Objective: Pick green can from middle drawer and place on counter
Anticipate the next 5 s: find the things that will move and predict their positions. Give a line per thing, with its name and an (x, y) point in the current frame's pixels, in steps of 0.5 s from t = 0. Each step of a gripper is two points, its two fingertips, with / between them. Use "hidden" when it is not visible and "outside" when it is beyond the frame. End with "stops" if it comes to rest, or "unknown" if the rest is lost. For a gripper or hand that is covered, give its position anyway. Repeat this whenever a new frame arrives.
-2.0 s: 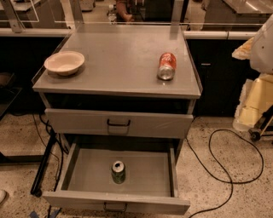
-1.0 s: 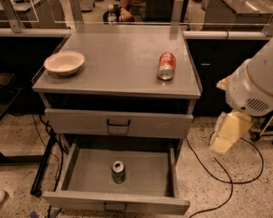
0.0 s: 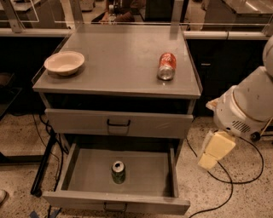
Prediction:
robot gripper with yellow fingers: (201, 169)/(207, 105) (188, 177)/(198, 122) (184, 180)/(195, 128) (171, 185)/(186, 136) (163, 188)/(179, 143) (153, 198)/(170, 156) (143, 205)/(161, 166) (142, 204)/(160, 166) (138, 196)/(155, 160) (132, 188)/(149, 155) (128, 187)/(144, 154)

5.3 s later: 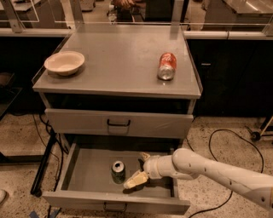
green can: (119, 172) (119, 172) (119, 172) (119, 172) (119, 172) (119, 172) (119, 172) (119, 172) (119, 170) (119, 165) (120, 160)
robot gripper with yellow fingers: (125, 186)/(141, 154) (122, 185)/(138, 154) (121, 184)/(137, 154) (117, 183)/(134, 153) (113, 181)/(131, 150) (112, 186)/(130, 154) (112, 188)/(129, 156) (112, 181)/(124, 160) (113, 176)/(122, 161) (113, 171)/(123, 156) (114, 165)/(123, 151)

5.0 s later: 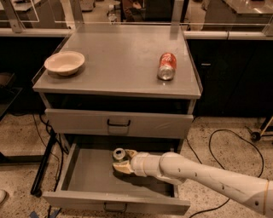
green can: (120, 160) (120, 158) (122, 154) (123, 151) (122, 146) (122, 144) (118, 135) (113, 126) (113, 122) (115, 111) (116, 104)
robot gripper with yellow fingers: (114, 165)/(123, 151) (114, 164)/(124, 149) (115, 161)/(126, 145) (116, 157)/(128, 142) (114, 152)/(127, 135) (114, 151)/(127, 133) (109, 142)/(122, 123) (104, 134)/(117, 113) (104, 130)/(118, 109) (105, 120)/(119, 98) (107, 112)/(121, 90)

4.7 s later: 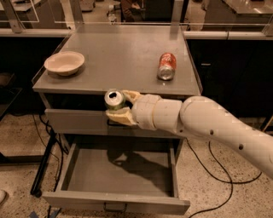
green can: (116, 105) (116, 103) (114, 86) (113, 66) (115, 58) (122, 51) (127, 48) (126, 54) (124, 60) (123, 64) (123, 64)
robot gripper with yellow fingers: (107, 113)/(121, 91) (107, 111)/(121, 90) (106, 95)/(120, 72) (105, 76)/(119, 52) (107, 69)/(121, 44) (114, 58)/(127, 37) (119, 53)/(132, 35) (118, 58)/(130, 42) (117, 63)/(128, 48) (116, 67)/(127, 53) (116, 67)/(127, 53)

